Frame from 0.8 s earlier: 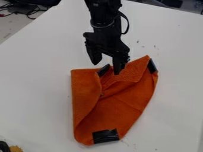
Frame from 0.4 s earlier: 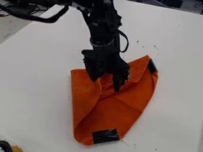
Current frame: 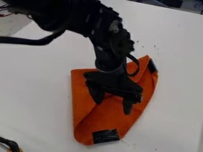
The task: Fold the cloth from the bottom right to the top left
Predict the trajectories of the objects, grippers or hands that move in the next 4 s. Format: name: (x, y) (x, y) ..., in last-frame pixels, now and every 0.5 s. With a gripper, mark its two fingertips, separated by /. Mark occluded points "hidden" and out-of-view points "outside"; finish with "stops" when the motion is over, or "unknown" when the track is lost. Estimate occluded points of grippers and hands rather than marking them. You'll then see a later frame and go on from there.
orange cloth with black tape: (110, 99) (110, 99) (110, 99) (110, 98) (109, 98) (113, 88) (113, 76) (109, 66) (109, 67)
black robot gripper: (98, 104)/(127, 114) (98, 126)/(127, 137) (100, 139)/(125, 148) (104, 138)/(121, 143) (109, 136)/(116, 137) (105, 104)/(110, 105) (99, 75)/(103, 75) (92, 55)/(97, 56) (91, 55)/(98, 56)

